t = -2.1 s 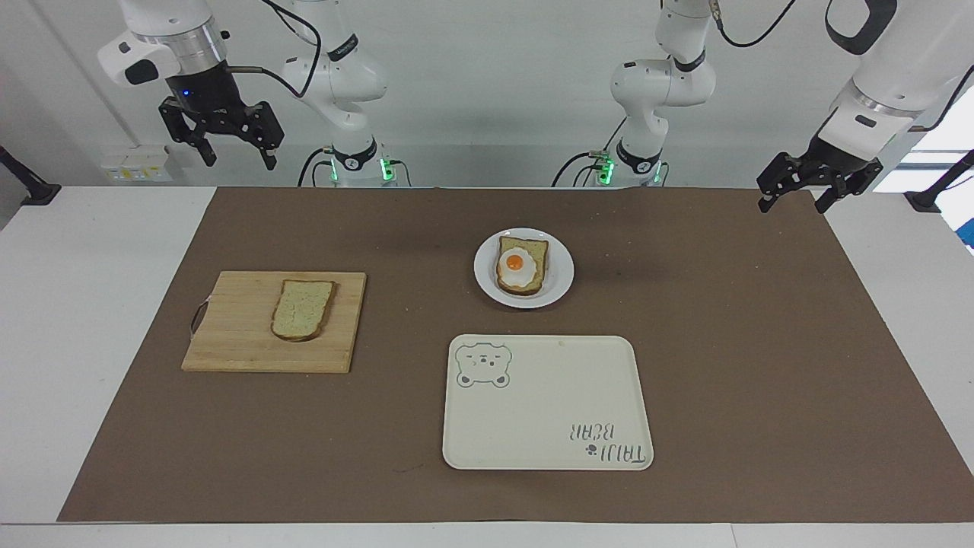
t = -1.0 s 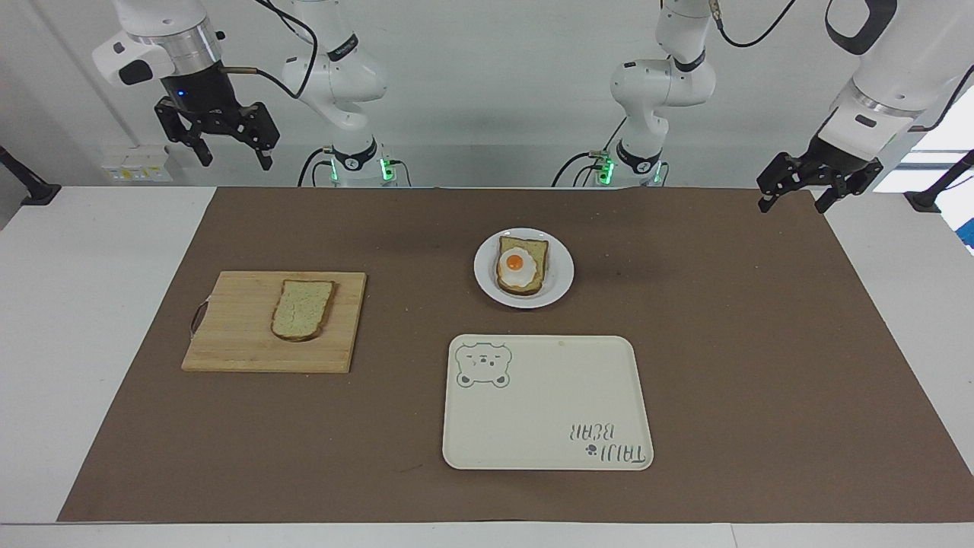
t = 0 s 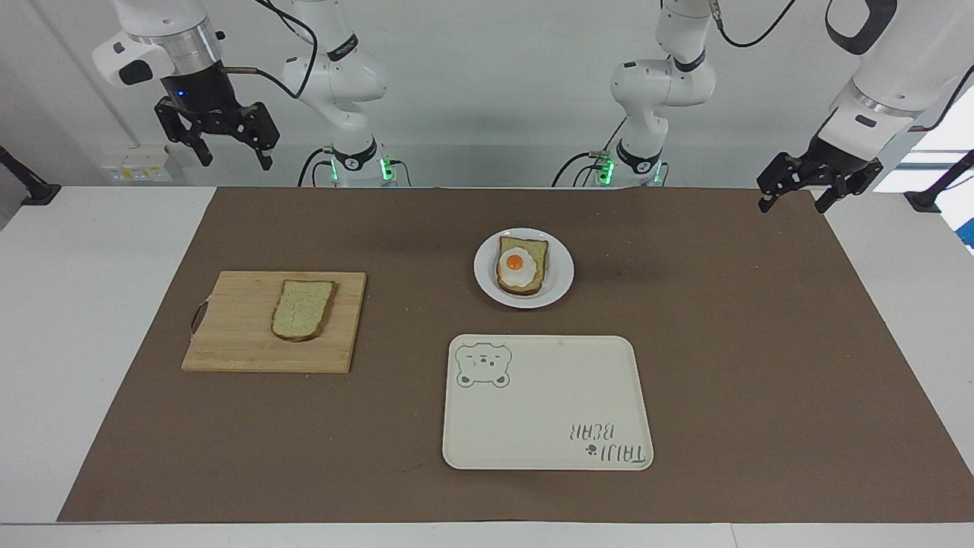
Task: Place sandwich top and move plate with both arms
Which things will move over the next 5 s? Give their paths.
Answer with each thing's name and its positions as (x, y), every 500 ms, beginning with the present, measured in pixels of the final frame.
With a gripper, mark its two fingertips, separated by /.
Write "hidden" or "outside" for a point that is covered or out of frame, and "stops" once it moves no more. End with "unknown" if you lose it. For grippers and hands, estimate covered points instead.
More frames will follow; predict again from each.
robot's right gripper: (210, 162)/(266, 166) (210, 162)/(266, 166) (210, 162)/(266, 166) (210, 162)/(266, 166) (211, 163)/(267, 167) (214, 181)/(269, 185) (215, 225)/(267, 230) (229, 275)/(277, 278) (237, 292)/(281, 291) (251, 299)/(290, 300) (260, 304)/(297, 305)

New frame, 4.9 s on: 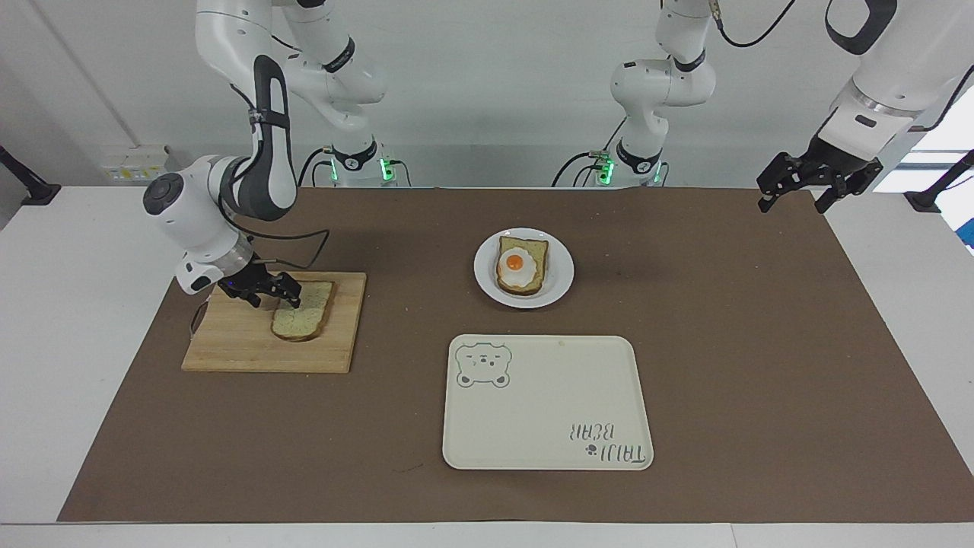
plain bread slice: (303, 309) (303, 309) (301, 307) (301, 308) (299, 308) (294, 299) (291, 275) (307, 248) (377, 244) (444, 253) (495, 253)
robot's right gripper: (259, 304)/(296, 305) (270, 309)/(297, 308) (282, 309)/(289, 309) (283, 309)/(287, 309) (279, 310)/(283, 310) (274, 296)/(278, 296) (267, 274)/(272, 273) (275, 243)/(280, 242) (361, 238)/(365, 238) (423, 248)/(428, 248) (472, 251)/(477, 250)

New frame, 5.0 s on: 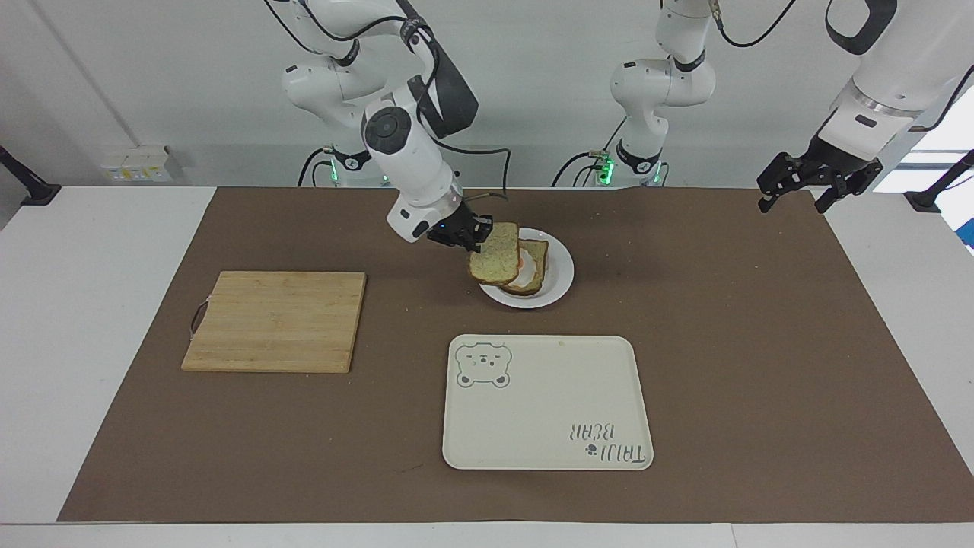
plain bread slice: (495, 253) (525, 262) (529, 267) stops
robot's left gripper: (766, 207)/(819, 208) (766, 207)/(819, 208) (767, 207)/(819, 208) (766, 207)/(819, 208) (766, 207)/(819, 208) (766, 207)/(819, 208) (759, 207)/(812, 208) (697, 220)/(737, 228) (642, 238)/(672, 252) (580, 245)/(605, 262) (559, 252)/(582, 265)
robot's right gripper: (471, 250)/(475, 250) (506, 262)/(510, 261) (511, 269)/(515, 268) (505, 270)/(520, 269) (473, 277)/(514, 273) (419, 271)/(463, 268) (354, 256)/(400, 258) (281, 227)/(331, 229) (242, 200)/(294, 203) (215, 163)/(271, 165) (200, 157)/(258, 160)

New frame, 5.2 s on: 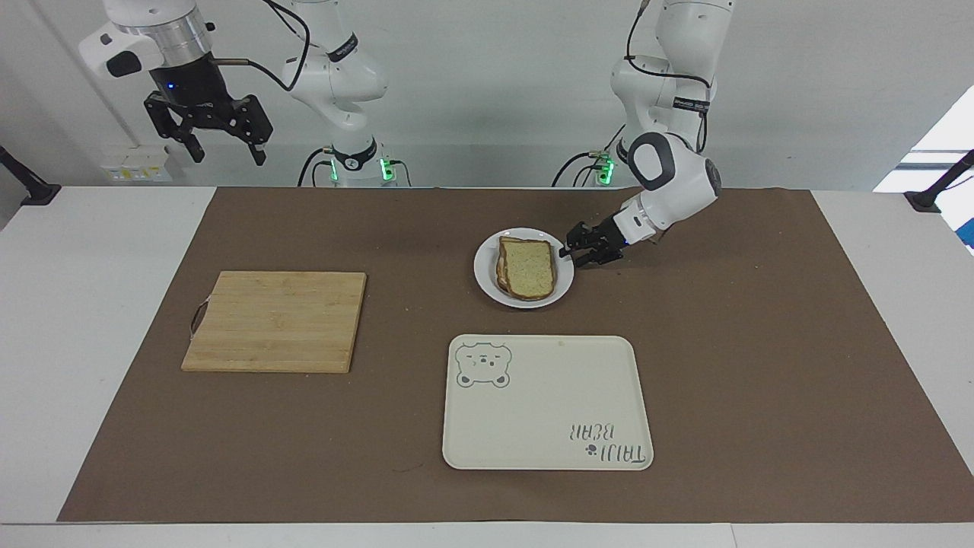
plain bread slice: (528, 269) (525, 269) (528, 274) (554, 297) (565, 342) (562, 374) (557, 388) stops
white round plate: (524, 268) (521, 268) (525, 273) (550, 294) (561, 338) (558, 369) (552, 384) stops
toast with fried egg: (522, 265) (520, 265) (523, 270) (547, 291) (558, 334) (555, 364) (549, 379) stops
robot's left gripper: (561, 255)/(577, 265) (546, 258)/(555, 264) (557, 266)/(559, 267) (591, 284)/(592, 285) (604, 326)/(605, 327) (596, 366)/(598, 367) (598, 368)/(609, 374) (643, 353)/(670, 357) (716, 313)/(757, 315) (757, 244)/(808, 243) (757, 218)/(809, 218)

